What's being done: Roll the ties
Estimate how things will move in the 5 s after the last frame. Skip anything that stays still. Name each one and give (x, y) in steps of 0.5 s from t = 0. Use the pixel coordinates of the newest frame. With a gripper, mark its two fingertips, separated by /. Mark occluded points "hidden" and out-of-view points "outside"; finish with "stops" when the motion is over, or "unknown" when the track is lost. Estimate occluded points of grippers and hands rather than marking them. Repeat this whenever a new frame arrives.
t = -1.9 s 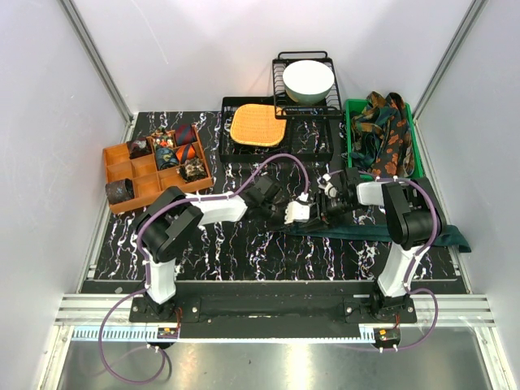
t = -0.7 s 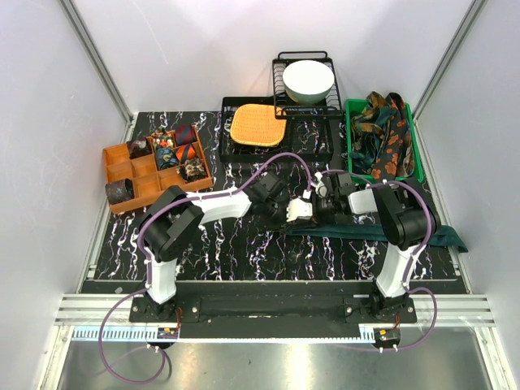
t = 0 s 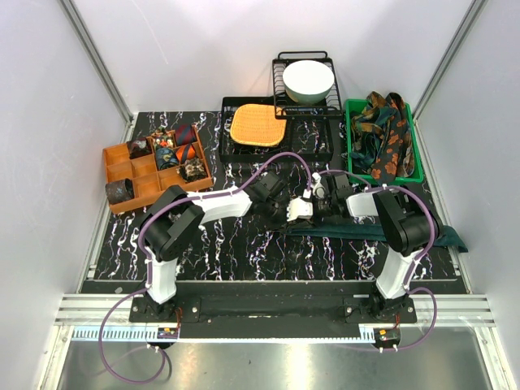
right gripper: (298, 223)/(297, 219) (296, 225)/(295, 221) (294, 228)/(292, 226) (294, 228)/(292, 225) (301, 226)/(298, 222) (310, 222)/(306, 215) (300, 222)/(299, 217) (298, 222)/(297, 218) (295, 226)/(293, 223) (297, 227)/(295, 223) (310, 225)/(302, 220)

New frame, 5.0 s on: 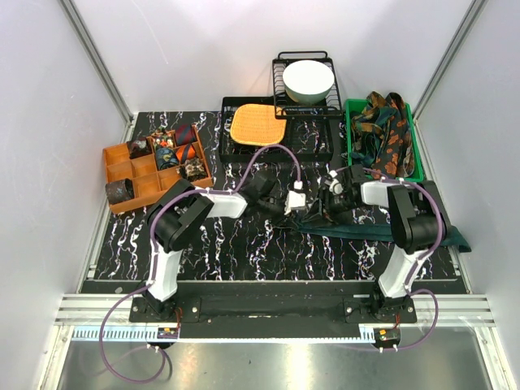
left gripper: (296, 228)/(297, 223) (292, 227)/(293, 223) (291, 228)/(294, 223) (289, 228)/(294, 223) (290, 231)/(293, 220) (294, 231)/(294, 224) (294, 229)/(295, 223) (292, 227)/(293, 221) (290, 226)/(292, 220) (289, 225)/(290, 219) (285, 222)/(287, 217)
right gripper: (309, 226)/(301, 220) (317, 221)/(310, 214) (310, 220)/(306, 214) (304, 219)/(302, 215) (299, 225)/(298, 223) (298, 227)/(297, 225) (309, 225)/(304, 221) (322, 224)/(311, 217) (330, 228)/(313, 218) (333, 234)/(315, 225) (337, 237)/(316, 226)

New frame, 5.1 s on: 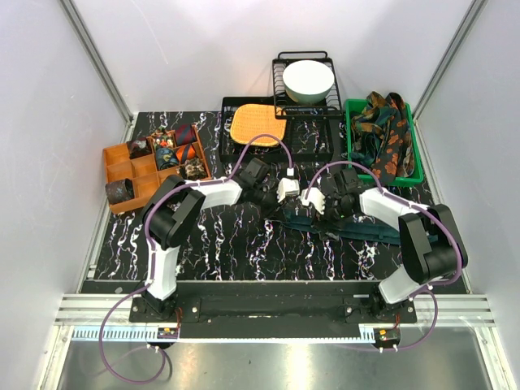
left gripper: (284, 221)/(286, 216) (282, 220)/(284, 215) (280, 220)/(282, 215) (283, 223)/(285, 217) (285, 227)/(287, 221) (291, 237)/(293, 232) (291, 238)/(294, 232) (289, 239)/(291, 233) stops
right gripper: (337, 237)/(316, 227) (340, 233)/(319, 225) (341, 236)/(319, 223) (335, 204)/(319, 201) (320, 223)/(313, 218) (316, 228)/(309, 222) (311, 233)/(303, 228) (311, 233)/(305, 229) (311, 236)/(308, 233) (320, 223)/(313, 216) (330, 225)/(316, 216)

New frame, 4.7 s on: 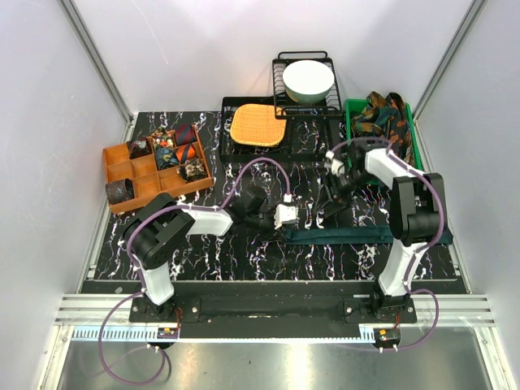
right gripper: (323, 217)/(315, 209) (333, 229)/(317, 220) (342, 240)/(318, 231) (344, 235)/(322, 229) (355, 217)/(336, 205) (325, 221)/(314, 213) (300, 225)/(296, 220) (294, 226)/(293, 222) (294, 227)/(292, 225) (296, 228)/(293, 226) (299, 229)/(296, 226)

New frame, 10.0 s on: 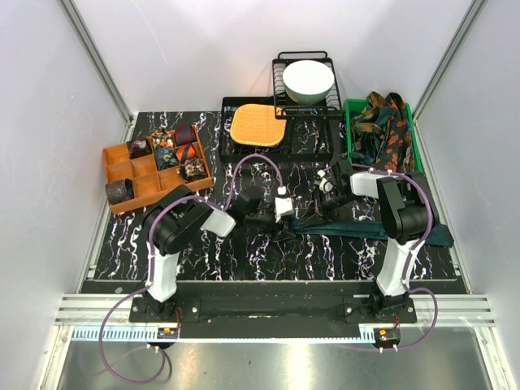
left gripper: (294, 237)/(296, 222) (293, 233)/(295, 221) (292, 230)/(295, 220) (292, 226)/(295, 219) (290, 228)/(295, 221) (290, 228)/(295, 221) (290, 229)/(296, 221) (287, 234)/(298, 222) (288, 235)/(297, 223) (293, 233)/(294, 223) (294, 228)/(296, 221)
right gripper: (301, 227)/(299, 224) (312, 224)/(306, 219) (322, 221)/(312, 213) (332, 218)/(319, 207) (311, 222)/(308, 217) (309, 222)/(306, 217) (307, 221)/(304, 217) (301, 225)/(299, 221) (298, 227)/(296, 224) (298, 229)/(296, 226) (310, 225)/(302, 221)

